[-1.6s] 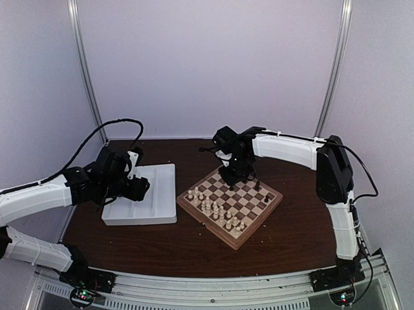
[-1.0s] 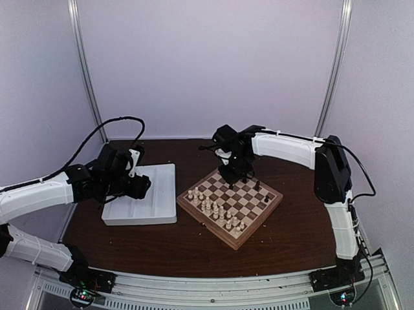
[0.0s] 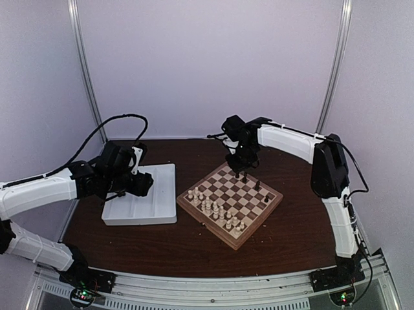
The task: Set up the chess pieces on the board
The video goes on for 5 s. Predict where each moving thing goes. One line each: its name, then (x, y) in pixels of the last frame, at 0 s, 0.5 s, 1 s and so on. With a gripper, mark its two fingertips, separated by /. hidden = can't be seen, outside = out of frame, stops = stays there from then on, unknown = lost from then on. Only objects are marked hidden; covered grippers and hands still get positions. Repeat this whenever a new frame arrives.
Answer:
robot's left gripper: (136, 176)/(152, 181) (136, 176)/(152, 182) (136, 176)/(153, 182) (134, 176)/(150, 180) (117, 184)/(131, 184) (121, 190)/(130, 189) (121, 189)/(130, 188) (120, 192)/(129, 191) (122, 190)/(126, 190) (119, 182)/(123, 181) (119, 185)/(125, 184)
robot's right gripper: (238, 170)/(240, 169) (240, 171)/(242, 170) (238, 169)/(243, 167) (236, 164)/(241, 161) (232, 163)/(237, 160) (236, 164)/(241, 161) (236, 165)/(241, 163) (236, 165)/(241, 162) (235, 165)/(240, 162) (233, 170)/(237, 167) (227, 159)/(232, 157)

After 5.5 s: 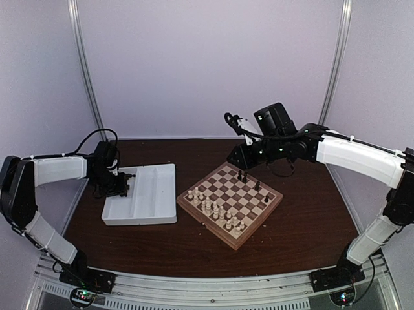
dark chess knight: (122, 192) (122, 192) (120, 192) (122, 190) (129, 180) (157, 176) (186, 173) (203, 171) (202, 174) (202, 175) (202, 179)
robot's left gripper: (120, 192)/(126, 191) (123, 187)/(129, 186) (123, 193)/(129, 192) (123, 189)/(126, 188) (126, 182)/(129, 181) (151, 177)/(153, 175) (193, 173)/(195, 171) (202, 174)/(204, 173) (204, 176)/(206, 174) (205, 175)/(207, 174) (203, 177)/(209, 170)
robot's right gripper: (228, 160)/(233, 158) (224, 154)/(229, 152) (224, 155)/(229, 153) (223, 153)/(228, 152) (218, 157)/(223, 156) (206, 169)/(212, 166) (209, 192)/(220, 176) (206, 187)/(219, 167) (199, 180)/(209, 166) (200, 180)/(206, 171) (200, 180)/(206, 171)

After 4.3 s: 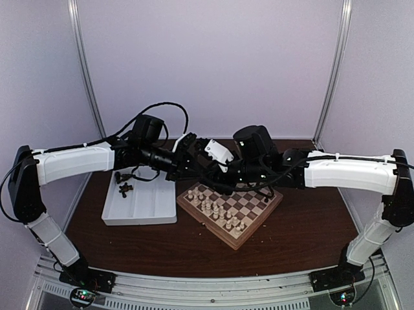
dark chess knight: (202, 174) (202, 177) (202, 181) (199, 181) (189, 180) (183, 181) (182, 179) (185, 176) (190, 175) (193, 177) (194, 178)
robot's left gripper: (205, 175)/(207, 174) (205, 176)/(208, 173) (186, 163)/(192, 156) (167, 164)/(172, 181) (182, 166)/(183, 188) (190, 165)/(190, 185) (191, 173)/(191, 179) (192, 174)/(192, 180) (189, 170)/(190, 175) (194, 174)/(194, 178) (196, 175)/(196, 179)
robot's right gripper: (199, 181)/(207, 169) (200, 180)/(206, 171) (202, 182)/(208, 173) (199, 182)/(205, 174) (189, 181)/(194, 176) (183, 184)/(188, 180) (181, 181)/(186, 178) (179, 176)/(190, 171) (200, 173)/(209, 169) (199, 172)/(205, 170) (191, 168)/(197, 165)

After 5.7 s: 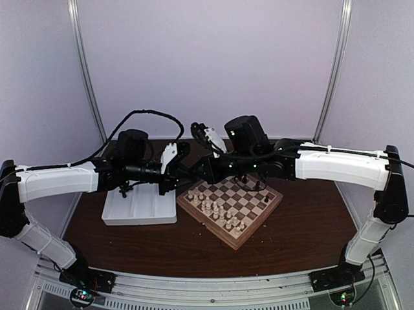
dark chess knight: (195, 178) (197, 179) (198, 179) (198, 179) (198, 178) (198, 178) (209, 173) (242, 171) (268, 175) (267, 182) (265, 189)
robot's left gripper: (196, 176)/(197, 179) (197, 171)/(198, 179) (197, 174)/(198, 179) (198, 175)/(199, 179) (198, 175)/(199, 179) (198, 175)/(199, 179) (192, 171)/(194, 181) (168, 175)/(176, 187) (144, 176)/(164, 184) (138, 178)/(160, 186) (138, 178)/(160, 186)
robot's right gripper: (191, 171)/(193, 170) (195, 170)/(197, 169) (197, 167)/(198, 167) (194, 170)/(202, 167) (196, 172)/(202, 170) (198, 171)/(200, 171) (207, 167)/(209, 166) (248, 166)/(250, 165) (270, 170)/(272, 169) (268, 180)/(269, 180) (265, 185)/(267, 184)

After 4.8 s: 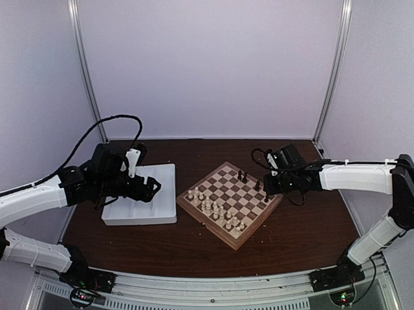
robot's left gripper: (138, 178)/(160, 186) (138, 178)/(159, 186) (138, 178)/(159, 185) (138, 179)/(160, 186) (138, 179)/(160, 187) (138, 179)/(160, 187) (136, 179)/(158, 185) (120, 184)/(133, 182) (118, 193)/(129, 191) (120, 195)/(128, 194) (121, 194)/(125, 193)
robot's right gripper: (266, 184)/(268, 184) (264, 188)/(266, 188) (264, 189)/(266, 189) (263, 186)/(265, 186) (263, 186)/(265, 186) (263, 187)/(266, 186) (263, 180)/(271, 179) (268, 166)/(276, 165) (268, 174)/(275, 173) stops

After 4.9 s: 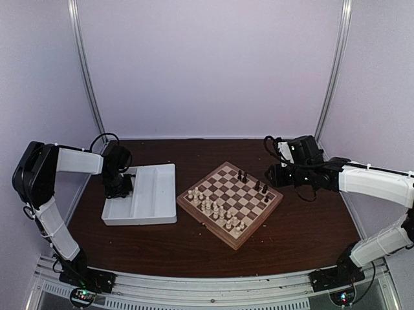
dark chess pawn: (124, 194) (118, 182) (132, 179) (155, 180) (193, 181) (228, 183) (237, 189) (239, 196) stops
robot's left gripper: (121, 194)/(125, 193) (110, 180)/(114, 179) (129, 177)/(132, 176) (153, 178)/(155, 177) (194, 177)/(196, 178) (228, 179)/(230, 180) (238, 186)/(239, 187) (238, 190)/(242, 193) (232, 186)/(239, 192) (186, 150)/(195, 154) (135, 167)/(145, 169)
robot's right gripper: (266, 174)/(273, 173) (262, 173)/(269, 172) (241, 174)/(247, 173) (225, 174)/(231, 173) (251, 165)/(258, 164) (274, 166)/(281, 165) (279, 167)/(286, 167) (278, 170)/(285, 169) (274, 175)/(281, 173) (246, 185)/(253, 183) (235, 194)/(242, 191)

